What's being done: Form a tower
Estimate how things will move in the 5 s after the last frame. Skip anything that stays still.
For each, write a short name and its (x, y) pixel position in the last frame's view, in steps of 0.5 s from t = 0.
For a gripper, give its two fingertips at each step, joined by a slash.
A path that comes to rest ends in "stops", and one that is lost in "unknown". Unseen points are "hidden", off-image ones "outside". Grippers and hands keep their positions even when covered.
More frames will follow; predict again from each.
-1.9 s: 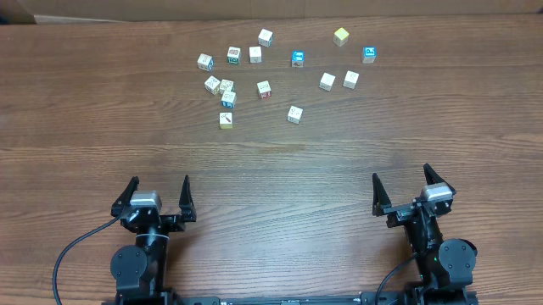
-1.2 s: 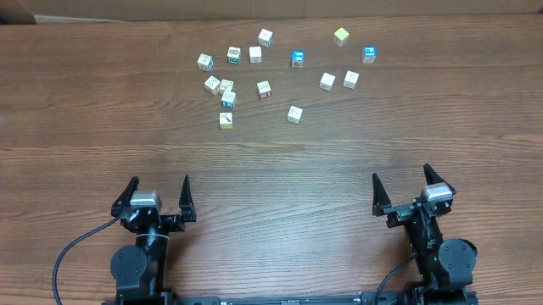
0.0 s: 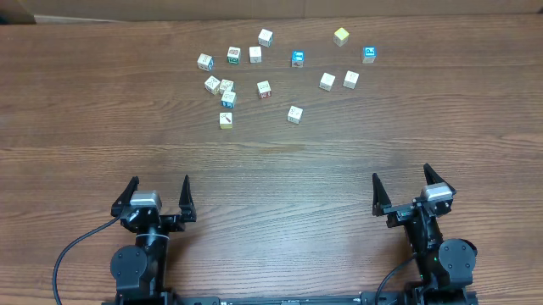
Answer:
robot's left gripper: (138, 179)/(183, 178) (138, 179)/(183, 178) (138, 179)/(183, 178) (138, 179)/(183, 178) (138, 179)/(183, 178) (138, 179)/(183, 178) (138, 179)/(183, 178) (120, 168)/(172, 168) (53, 122)/(126, 119) (85, 108)/(146, 100) (157, 104)/(157, 103)

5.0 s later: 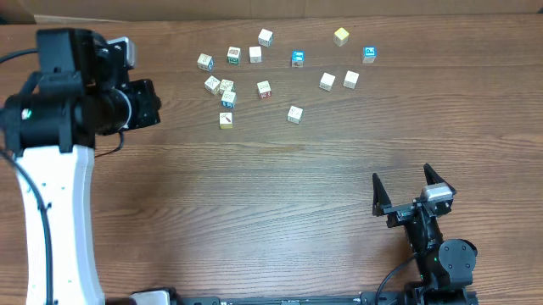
robot's left gripper: (157, 104)/(157, 103) (165, 106)/(165, 106) (177, 106)/(182, 104) (196, 111)/(227, 106) (205, 112)/(237, 106) (219, 109)/(245, 104) (229, 111)/(249, 108) (228, 89)/(251, 86) (223, 79)/(249, 75) (234, 84)/(252, 83) (215, 84)/(237, 83)

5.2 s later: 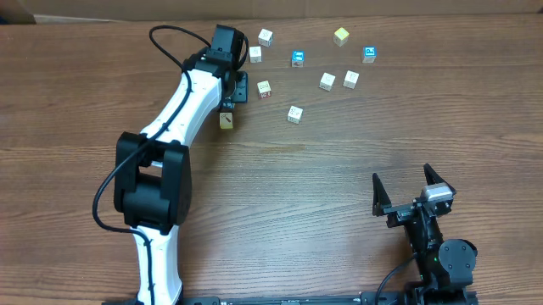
white block with blue side: (228, 99) hidden hidden hidden hidden (253, 132) (266, 155) hidden hidden hidden hidden
robot's left gripper: (216, 91)/(239, 91) (219, 95)/(240, 96) (223, 97)/(239, 98) (228, 97)/(234, 97) (218, 88)/(226, 88) (257, 141)/(264, 141) (266, 151)/(273, 151) (271, 162)/(278, 161) (271, 166)/(278, 165) stops

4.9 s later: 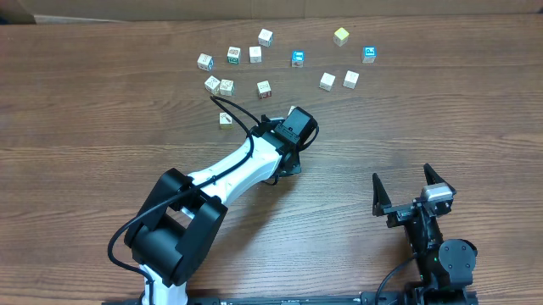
yellow-sided block with hammer picture: (226, 120) (226, 120) (226, 120) (226, 120) (226, 120) hidden hidden hidden hidden (223, 109) (223, 109)
robot's left gripper: (271, 165)/(280, 164) (260, 163)/(289, 162) (220, 113)/(254, 102) (164, 123)/(165, 123) (210, 134)/(211, 134) (243, 112)/(244, 112) (230, 127)/(230, 127) (227, 122)/(229, 121) (207, 113)/(211, 112) (151, 105)/(174, 92) (125, 123)/(149, 105)

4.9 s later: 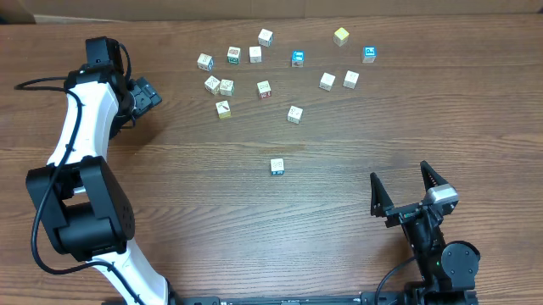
yellow-sided block with hammer picture: (223, 109) (223, 109) (223, 109) (223, 109) hidden hidden (238, 122) (271, 147) (282, 160) (280, 163) hidden
robot's left gripper: (120, 126)/(152, 102) (149, 113)/(160, 104) (200, 98)/(237, 90) (204, 97)/(241, 91) (211, 107)/(235, 105) (219, 106)/(228, 104) (226, 102)/(237, 101) (266, 133)/(276, 131) (277, 157)/(287, 156) (273, 157)/(284, 156) (270, 160)/(284, 158)

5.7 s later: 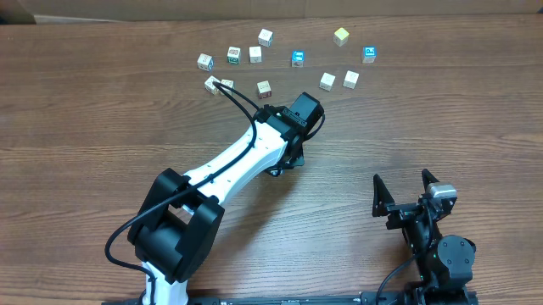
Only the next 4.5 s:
white block with blue side: (277, 167) (276, 170) (275, 170) (276, 171) hidden hidden (284, 181) stops
robot's left gripper: (273, 161)/(279, 160) (269, 165)/(283, 164) (263, 166)/(291, 164) (266, 168)/(289, 166) (273, 168)/(282, 166) (277, 181)/(290, 179) (270, 177)/(299, 174) (270, 170)/(294, 168) (274, 169)/(290, 168) (277, 171)/(288, 170)

